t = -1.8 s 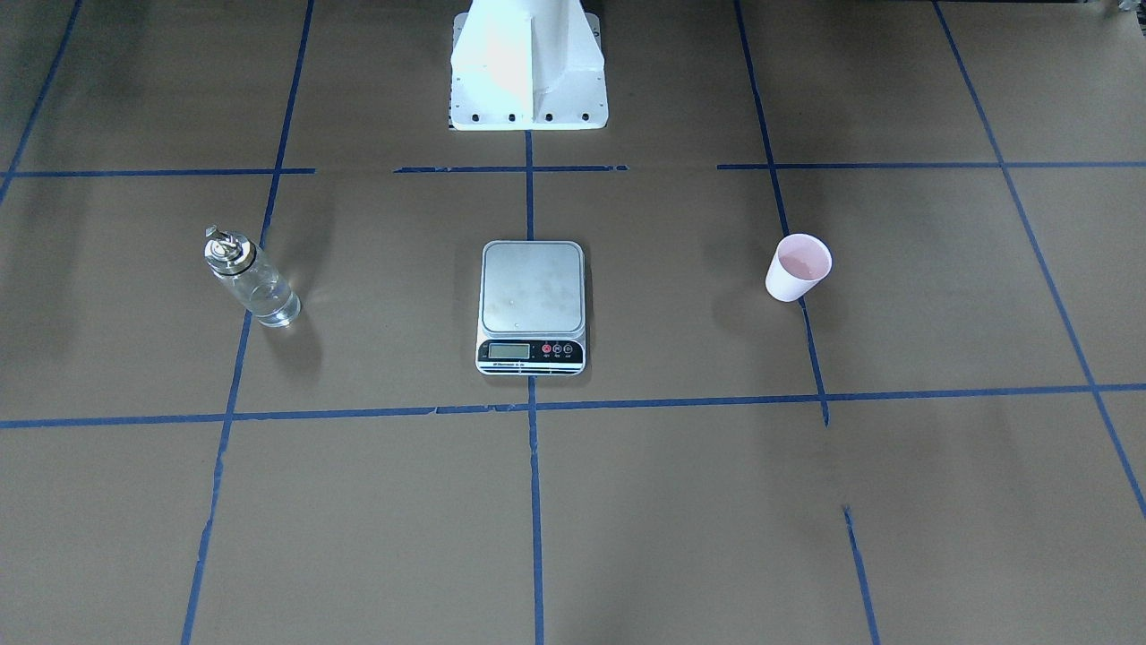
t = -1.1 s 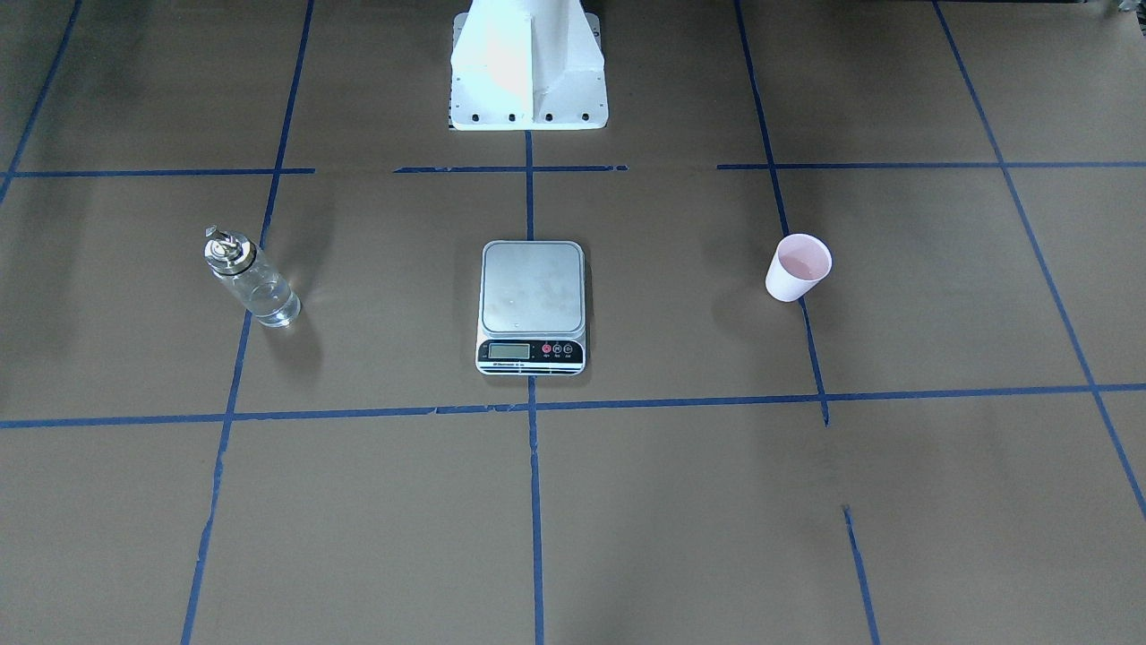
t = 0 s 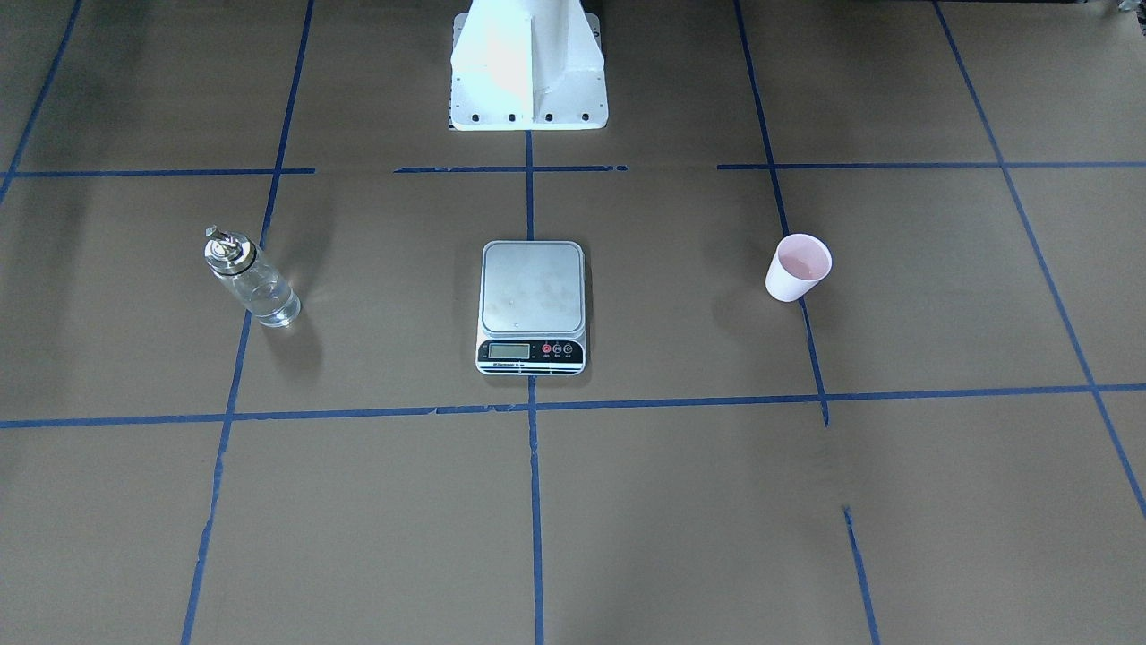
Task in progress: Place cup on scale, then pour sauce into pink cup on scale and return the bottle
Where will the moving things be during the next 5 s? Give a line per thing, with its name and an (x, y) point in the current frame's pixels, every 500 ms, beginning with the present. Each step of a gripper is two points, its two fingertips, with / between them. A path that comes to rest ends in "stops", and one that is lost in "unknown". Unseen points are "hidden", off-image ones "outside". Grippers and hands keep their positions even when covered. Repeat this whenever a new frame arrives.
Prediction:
pink cup: (797, 269) (797, 269) (797, 269) (798, 268) (799, 267) (740, 261) (672, 255) (616, 254) (575, 263) (535, 272) (534, 272)
right gripper: outside outside (882, 247)/(948, 268) (854, 252)/(894, 265) (825, 257)/(839, 262) (764, 254)/(774, 257) (697, 250)/(708, 252) (641, 250)/(651, 252) (599, 258)/(609, 259) (558, 266)/(567, 266) (548, 257)/(598, 261)

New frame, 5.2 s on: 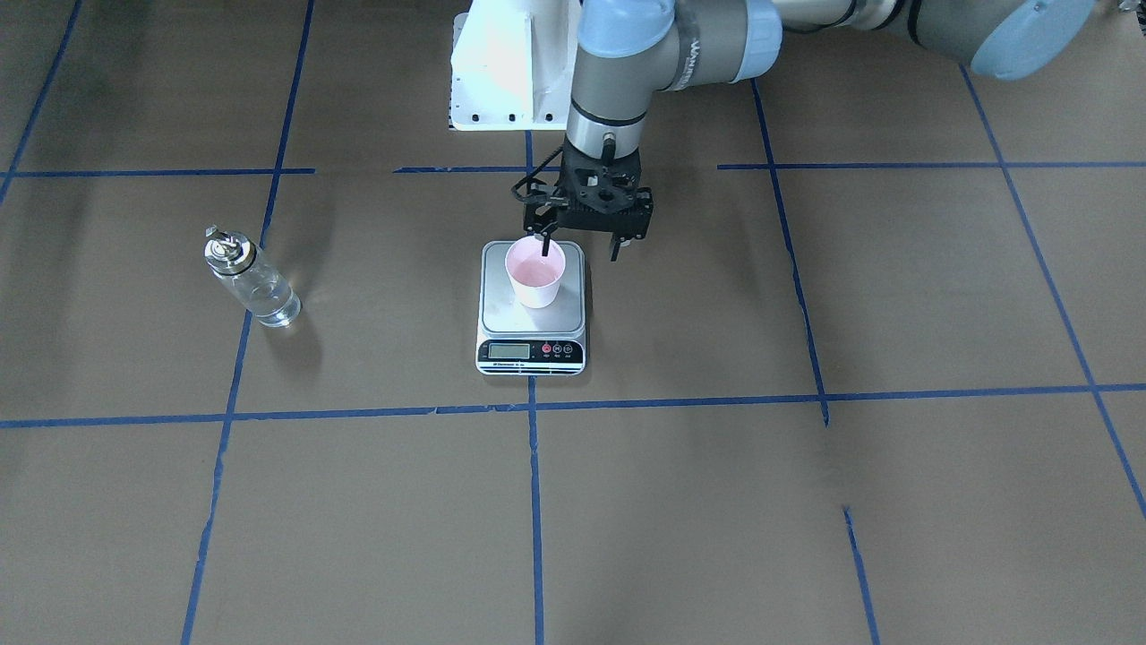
left gripper: outside outside (0, 222)/(75, 215) (83, 211)/(159, 200) (188, 197)/(263, 181) (204, 214)/(283, 203) (207, 236)/(292, 231) (211, 256)/(296, 253) (215, 273)/(293, 267) (219, 290)/(289, 282) (224, 298)/(291, 289)
right gripper: (544, 253)/(614, 258) (810, 262)/(855, 268) (1077, 271)/(1096, 278) outside outside outside outside outside outside outside outside

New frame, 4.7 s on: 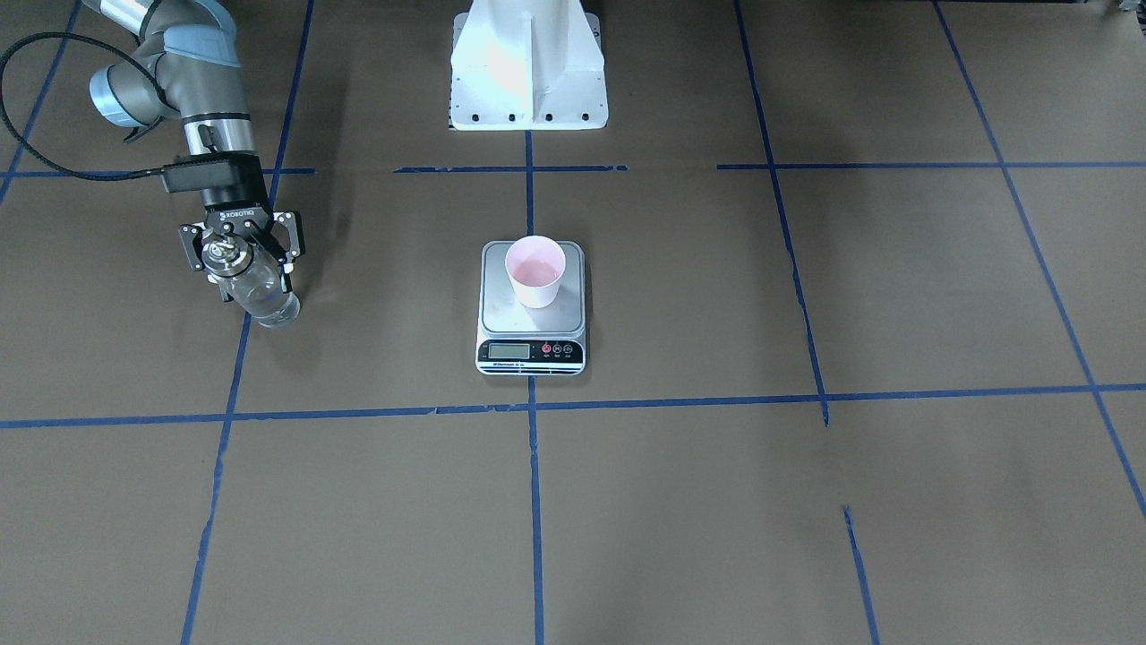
clear glass bottle with metal spout: (254, 281) (256, 283) (275, 287) (324, 292) (373, 297) (394, 292) (410, 287) stops
left gripper: (220, 296)/(288, 287) (226, 300)/(293, 290) (245, 304)/(309, 291) (291, 307)/(348, 289) (336, 310)/(387, 287) (362, 302)/(398, 280) (385, 293)/(404, 273) stops

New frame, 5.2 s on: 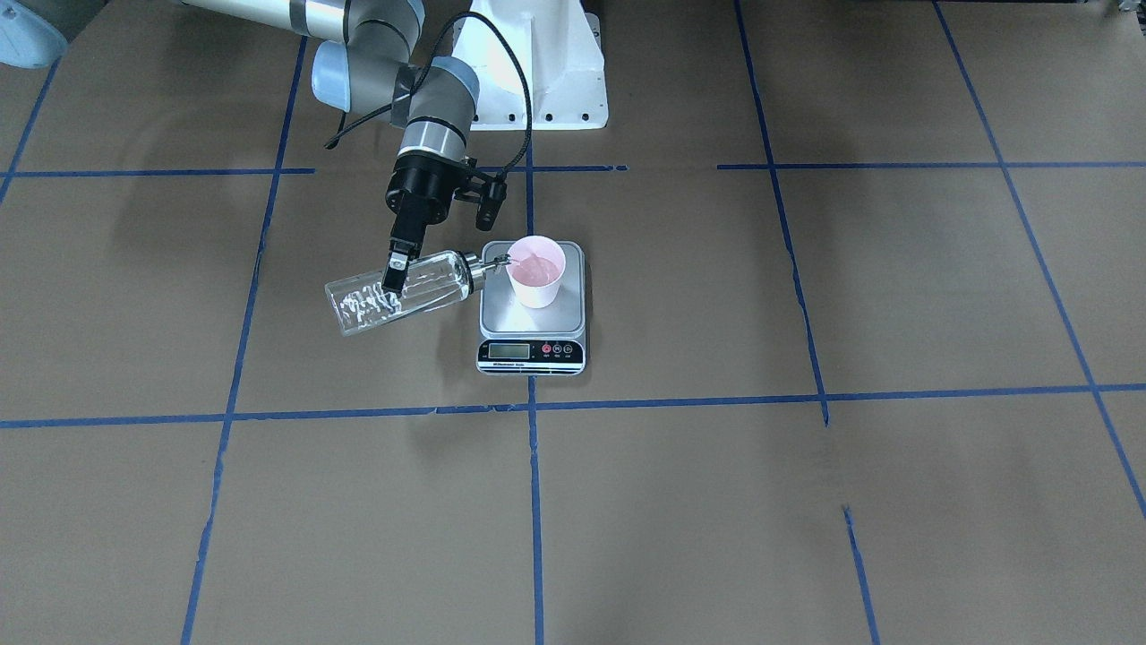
clear glass bottle with metal spout: (406, 290) (406, 290) (408, 289) (413, 285) (426, 272) (439, 259) (430, 246) (363, 263) (273, 293) (247, 300) (241, 299)
left gripper: (390, 296)/(401, 276) (390, 297)/(401, 276) (393, 294)/(404, 274) (397, 290)/(413, 272) (401, 284)/(439, 271) (406, 277)/(465, 271) (401, 270)/(465, 260) (338, 285)/(402, 275) (247, 312)/(312, 303) (220, 317)/(287, 309) (216, 314)/(282, 307)

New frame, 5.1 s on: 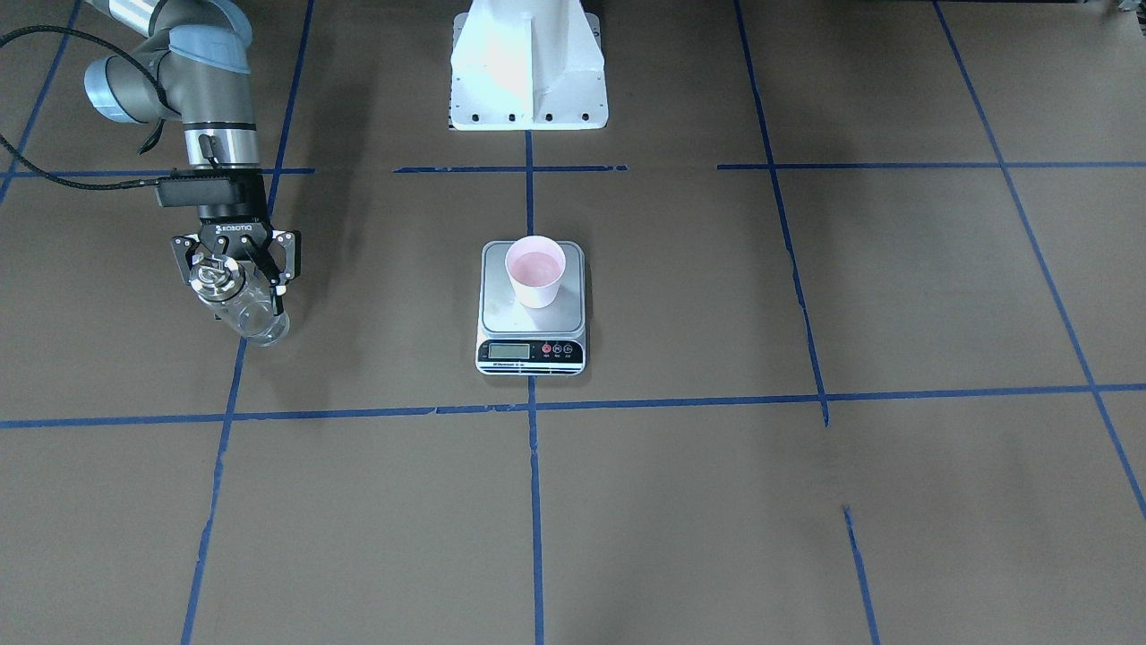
left gripper: (215, 314)/(281, 306) (214, 314)/(280, 308) (214, 315)/(280, 310) (213, 316)/(279, 312) (211, 316)/(277, 313) (210, 317)/(275, 315) (207, 315)/(277, 314) (203, 310)/(283, 310) (199, 304)/(288, 306) (195, 285)/(282, 283) (190, 266)/(272, 263)

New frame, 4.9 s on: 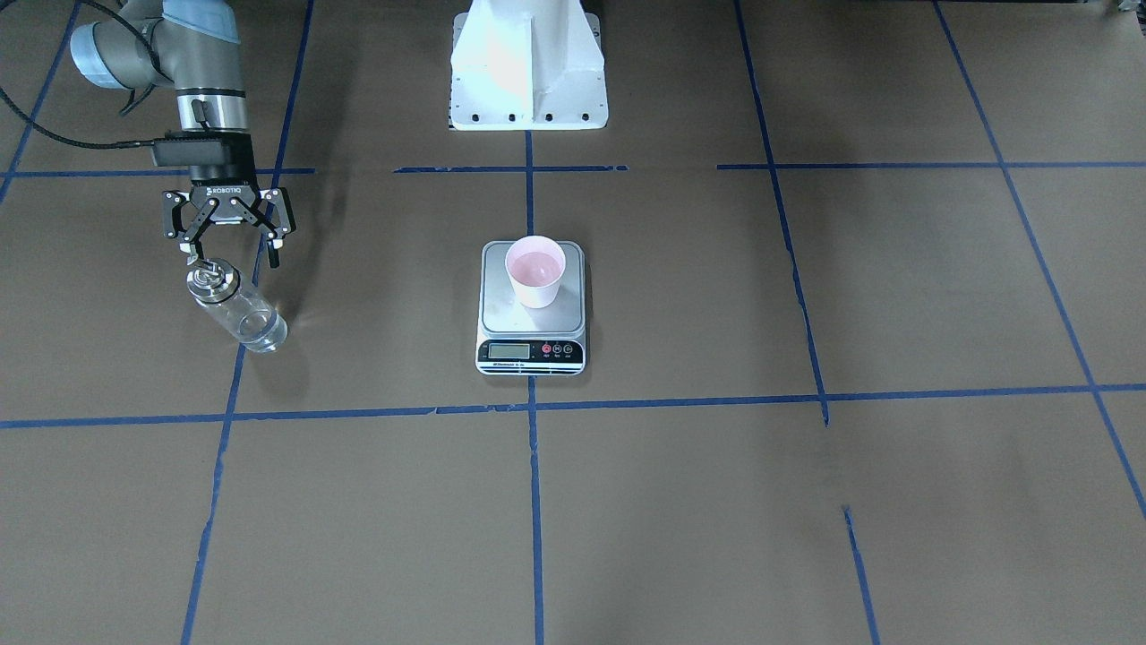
left gripper: (192, 267)/(276, 263) (143, 275)/(227, 273) (84, 291)/(173, 288) (39, 303)/(132, 299) outside outside outside outside outside outside outside

